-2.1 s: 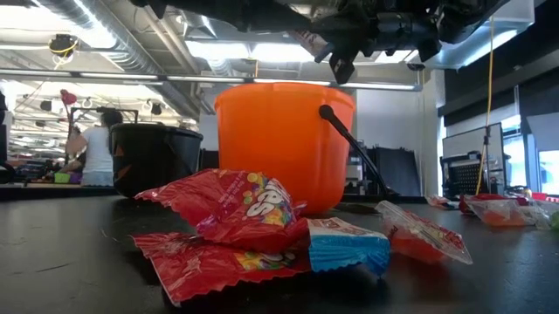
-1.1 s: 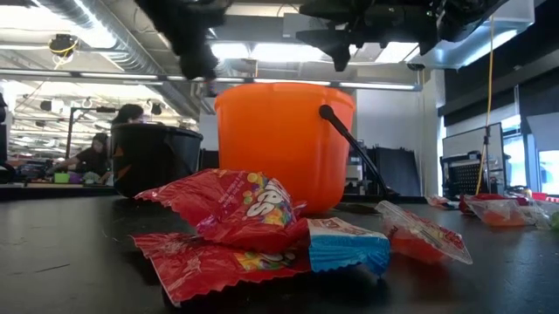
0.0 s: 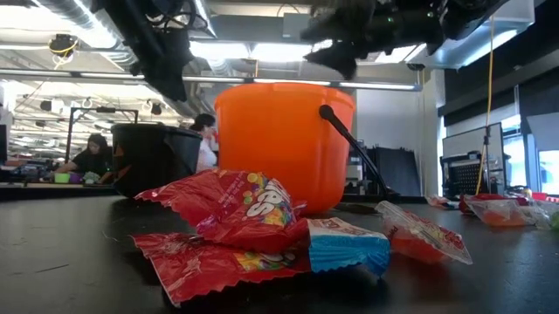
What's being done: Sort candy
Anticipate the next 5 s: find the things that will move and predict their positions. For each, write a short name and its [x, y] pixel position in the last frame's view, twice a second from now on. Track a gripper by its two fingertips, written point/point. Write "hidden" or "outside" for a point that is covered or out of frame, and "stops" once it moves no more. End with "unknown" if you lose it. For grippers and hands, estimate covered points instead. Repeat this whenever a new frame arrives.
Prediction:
orange-red gummy in clear wrapper: [439, 202] [439, 202] [439, 202] [440, 201] [442, 198] [419, 188] hidden [300, 35] [293, 35] [290, 35] [289, 34]
left gripper: [185, 99]/[175, 100] [182, 59]/[200, 39] [181, 34]/[216, 2] [182, 35]/[218, 3] [182, 38]/[221, 7] [184, 43]/[226, 14] [184, 48]/[229, 19] [232, 31]/[243, 17] [252, 36]/[254, 26] [258, 37]/[263, 25] [263, 36]/[272, 21]
right gripper: [300, 35]/[304, 58] [377, 118]/[389, 123] [422, 178]/[439, 172] [422, 197]/[437, 190] [428, 202]/[439, 197] [411, 190]/[418, 189] [343, 112]/[346, 115] [293, 36]/[295, 44] [280, 24]/[283, 34] [277, 24]/[282, 35] [275, 24]/[281, 35]

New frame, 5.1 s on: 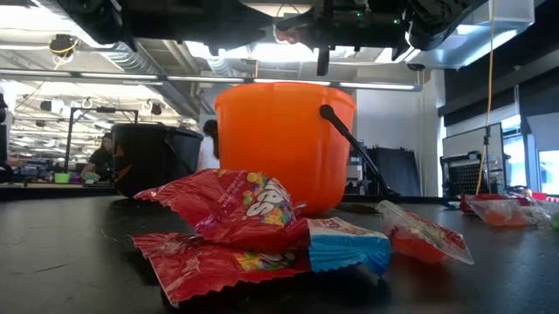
orange-red gummy in clear wrapper: [288, 34] [288, 36] [289, 38] [289, 41] [283, 49] [274, 57] hidden hidden hidden hidden hidden
left gripper: [265, 36]/[273, 20] [276, 43]/[281, 23] [279, 44]/[284, 24] [283, 42]/[285, 31] [280, 47]/[281, 41] [274, 54]/[274, 50] outside outside outside outside outside
right gripper: [275, 24]/[281, 35] [274, 25]/[280, 34] [274, 26]/[279, 34] [274, 27]/[279, 35] [275, 17]/[279, 32] [277, 4]/[280, 29] [280, 5]/[282, 32] [281, 8]/[283, 35] [281, 11]/[284, 37] stops

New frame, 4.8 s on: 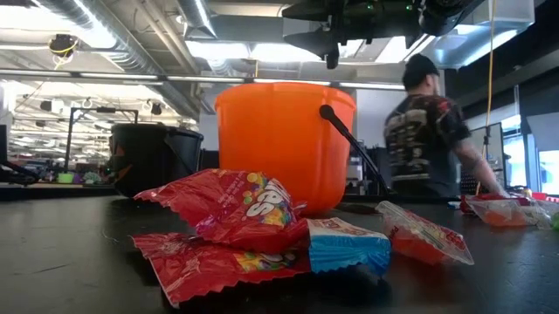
right gripper: [281, 12]/[284, 38] [281, 14]/[284, 39] [281, 16]/[284, 41] [281, 18]/[284, 43] [282, 19]/[285, 44] [282, 21]/[285, 46] [283, 23]/[286, 48] [307, 54]/[312, 71] [366, 125]/[378, 128] [430, 181]/[445, 173] [459, 197]/[482, 192]

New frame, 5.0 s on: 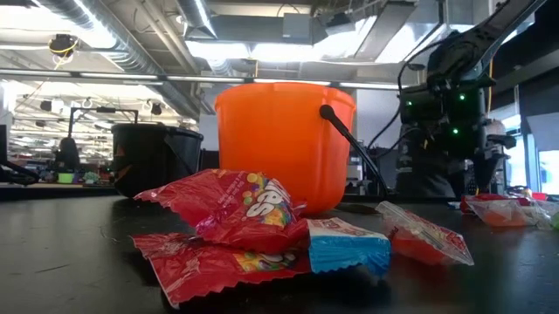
red gummy in clear wrapper: [467, 201] [467, 201] [463, 199] [456, 194] hidden hidden [320, 70] [310, 57] [300, 62] [294, 61] [291, 58]
left gripper: outside outside outside outside outside outside [275, 32]/[279, 25] [288, 57]/[294, 49] [293, 64]/[296, 59] [297, 67]/[297, 63] [299, 67]/[299, 63]
right gripper: [459, 197]/[482, 192] [466, 200]/[481, 197] [461, 196]/[466, 195] [428, 171]/[432, 171] [374, 122]/[377, 124] [335, 84]/[338, 88] [323, 60]/[325, 63] [316, 43]/[317, 47] [306, 47]/[307, 51] [300, 47]/[301, 50] [296, 47]/[297, 50]

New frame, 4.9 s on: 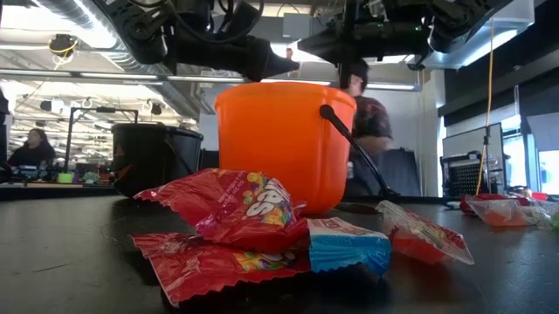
red gummy in clear wrapper: [291, 58] [288, 63] [286, 67] [286, 66] [270, 52] [254, 37] hidden hidden hidden hidden hidden
left gripper: [299, 67]/[299, 64] [299, 70]/[299, 66] [297, 75]/[297, 72] [296, 77]/[296, 73] [279, 62]/[279, 58] [261, 48]/[263, 44] outside outside outside outside outside
right gripper: [297, 44]/[298, 48] [292, 52]/[293, 55] [291, 53]/[292, 57] [292, 50]/[292, 55] [317, 49]/[322, 58] [342, 50]/[353, 63] [341, 53]/[352, 66] stops

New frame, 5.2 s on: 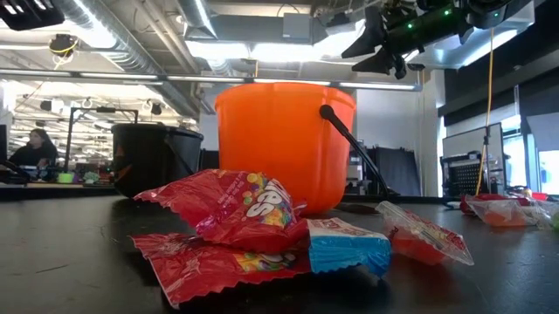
right gripper: [341, 56]/[351, 69] [341, 56]/[351, 69] [341, 56]/[351, 69] [341, 56]/[351, 69] [341, 56]/[351, 69] [341, 56]/[351, 69] [341, 56]/[351, 69] [341, 55]/[351, 68] [340, 54]/[350, 68] [341, 63]/[353, 77] [345, 73]/[359, 85]

